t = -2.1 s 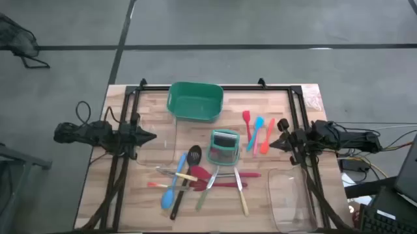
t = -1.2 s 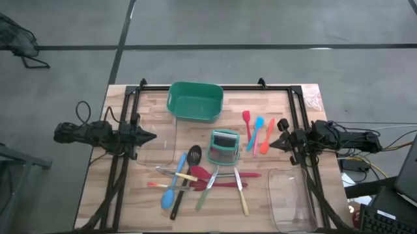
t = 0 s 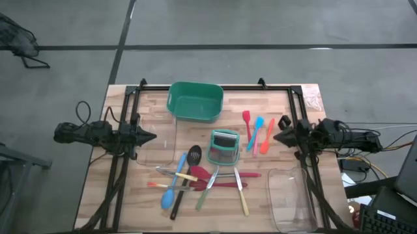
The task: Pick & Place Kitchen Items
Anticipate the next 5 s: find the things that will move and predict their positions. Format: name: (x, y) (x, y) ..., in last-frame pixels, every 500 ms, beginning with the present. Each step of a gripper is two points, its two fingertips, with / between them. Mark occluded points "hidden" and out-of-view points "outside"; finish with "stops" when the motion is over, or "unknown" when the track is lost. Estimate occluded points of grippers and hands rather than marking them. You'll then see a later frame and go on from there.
cream-handled table knife: (241, 192) (241, 192) (241, 192) (241, 192) (241, 192) (241, 192) (241, 192) (240, 194) (238, 195) (240, 195) (256, 192)
robot's right gripper: (273, 136)/(273, 136) (258, 145)/(258, 145) (249, 176)/(249, 176) (240, 198)/(243, 194) (239, 204)/(245, 196) (240, 200)/(246, 194) (240, 198)/(244, 193) (241, 197)/(242, 195) (239, 198)/(240, 197) (237, 202)/(238, 200) (258, 197)/(260, 196)

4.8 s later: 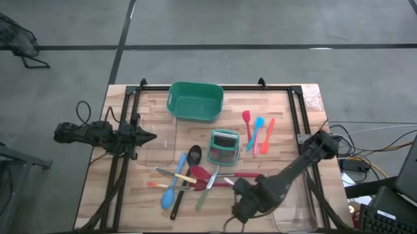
cream-handled table knife: (246, 194) (270, 192) (284, 194) (289, 194) (288, 195) (288, 196) hidden hidden (289, 198) stops
robot's right gripper: (249, 200)/(250, 198) (275, 195)/(277, 194) (287, 198)/(289, 197) (289, 197)/(291, 196) (292, 198)/(294, 197) (290, 201)/(293, 199) (293, 205)/(299, 200) (268, 204)/(272, 197) (234, 201)/(235, 194) (217, 200)/(216, 188) (206, 203)/(203, 192)

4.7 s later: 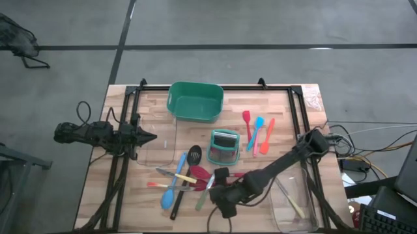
green-handled table knife: (207, 189) (207, 189) (207, 189) (207, 189) hidden hidden hidden hidden hidden (278, 192) (284, 194)
robot's right gripper: (214, 199)/(212, 187) (205, 204)/(202, 195) (204, 203)/(201, 195) (207, 201)/(204, 195) (207, 200)/(206, 198) (206, 199)/(205, 198) (207, 198)/(207, 197) (217, 194)/(217, 193) (231, 186)/(231, 185) (256, 185)/(257, 184) (281, 184)/(282, 183)

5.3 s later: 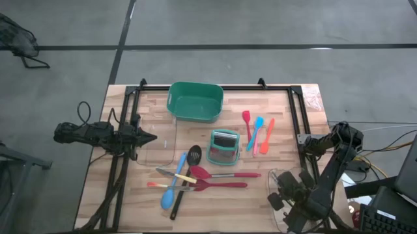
robot's right gripper: (280, 184)/(282, 183) (279, 186)/(280, 185) (280, 188)/(284, 185) (266, 185)/(272, 180) (240, 183)/(243, 177) (245, 168)/(245, 168) (256, 151)/(256, 151) (261, 147)/(261, 147) (265, 146)/(265, 146) (268, 149)/(268, 149) (269, 145)/(269, 145)

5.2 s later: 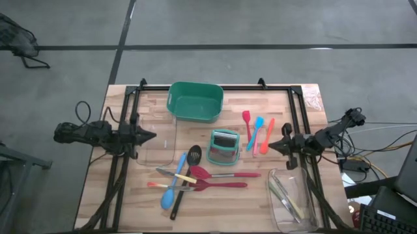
robot's left gripper: (157, 134)/(157, 135) (148, 120)/(147, 121) (174, 146)/(174, 147) (181, 168)/(178, 177) (185, 175)/(182, 185) (188, 178)/(185, 187) (188, 175)/(186, 184) (187, 178)/(186, 181) (189, 182)/(189, 183) (191, 179)/(189, 184) (194, 178)/(192, 186)

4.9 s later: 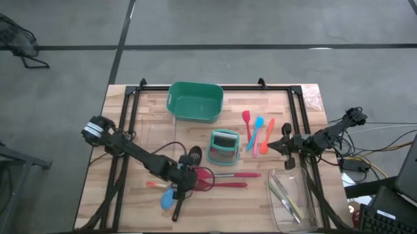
yellow-handled knife: hidden hidden hidden hidden (201, 190) (211, 187) (212, 186) (213, 185) (214, 184) stops
robot's left gripper: (194, 179)/(192, 187) (194, 180)/(193, 184) (196, 182)/(195, 185) (206, 187)/(204, 191) (215, 192)/(212, 197) (219, 185)/(217, 190) (219, 185)/(217, 190) (220, 184)/(217, 189) (220, 182)/(218, 187) (221, 182)/(218, 187) (220, 178)/(216, 188)
robot's right gripper: (267, 146)/(267, 145) (267, 146)/(267, 145) (267, 144)/(267, 144) (271, 137)/(271, 137) (269, 154)/(269, 154) (248, 174)/(247, 171) (228, 188)/(225, 176) (212, 186)/(211, 172) (208, 188)/(207, 175) (208, 186)/(208, 184) (210, 188)/(209, 186)

